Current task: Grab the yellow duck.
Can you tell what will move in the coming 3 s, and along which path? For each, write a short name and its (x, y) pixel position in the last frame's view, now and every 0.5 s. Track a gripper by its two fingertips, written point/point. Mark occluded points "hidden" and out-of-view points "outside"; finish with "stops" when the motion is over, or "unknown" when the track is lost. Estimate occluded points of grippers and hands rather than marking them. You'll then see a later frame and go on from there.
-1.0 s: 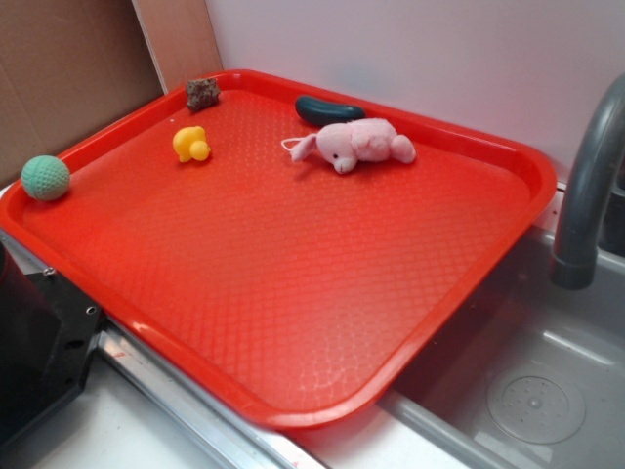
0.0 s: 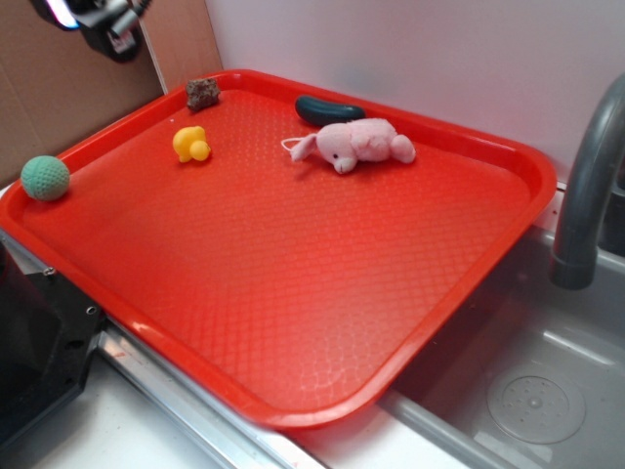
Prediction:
yellow rubber duck: (191, 145) (191, 145) (191, 145) (191, 145) (184, 149) (160, 135) (136, 78)
robot's right gripper: (70, 25)/(115, 47) (111, 81)/(151, 107) (143, 141)/(182, 167) (171, 152)/(210, 176) (185, 153)/(212, 170) (163, 141)/(187, 154) (137, 35)/(165, 40)

